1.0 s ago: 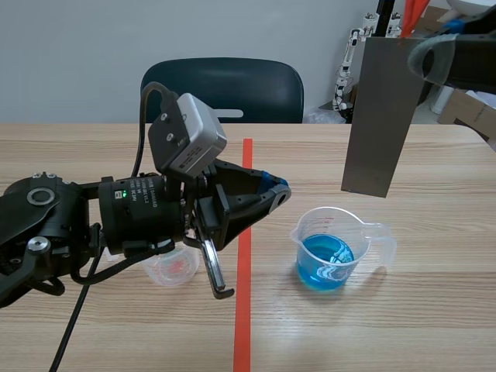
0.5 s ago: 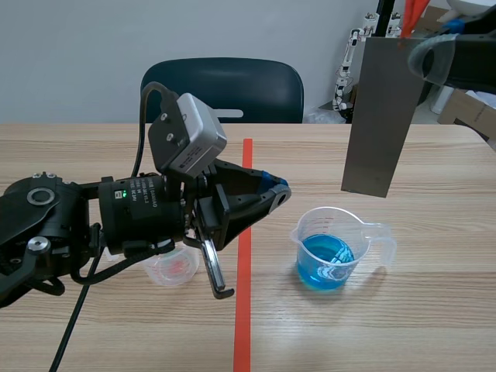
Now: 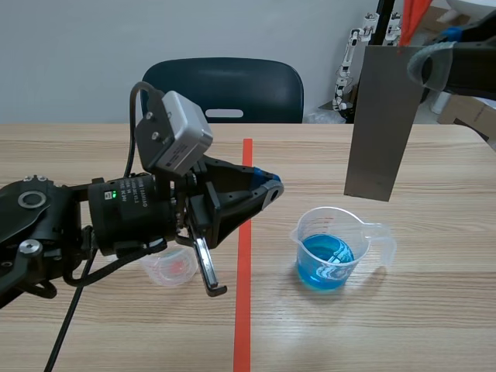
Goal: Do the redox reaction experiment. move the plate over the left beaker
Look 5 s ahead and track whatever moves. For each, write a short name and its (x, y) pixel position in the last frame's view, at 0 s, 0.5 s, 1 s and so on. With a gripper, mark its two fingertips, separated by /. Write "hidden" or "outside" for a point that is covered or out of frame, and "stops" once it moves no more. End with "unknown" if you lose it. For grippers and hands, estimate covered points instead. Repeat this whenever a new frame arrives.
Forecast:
metal plate with red ribbon: (382, 119) (347, 150) (286, 128) (218, 131) (170, 129) (128, 124) (124, 151) (109, 136) stops
robot's left gripper: (278, 189)/(278, 189) (215, 195)/(215, 195) (110, 238)/(110, 238) (48, 334)/(48, 334) outside outside outside outside outside outside outside
robot's right gripper: (425, 54)/(425, 53) (378, 97)/(378, 96) (308, 73)/(309, 72) (228, 77)/(229, 76) (158, 83)/(159, 83) (122, 70)/(123, 69) (115, 103)/(116, 102) (103, 85)/(104, 84) stops

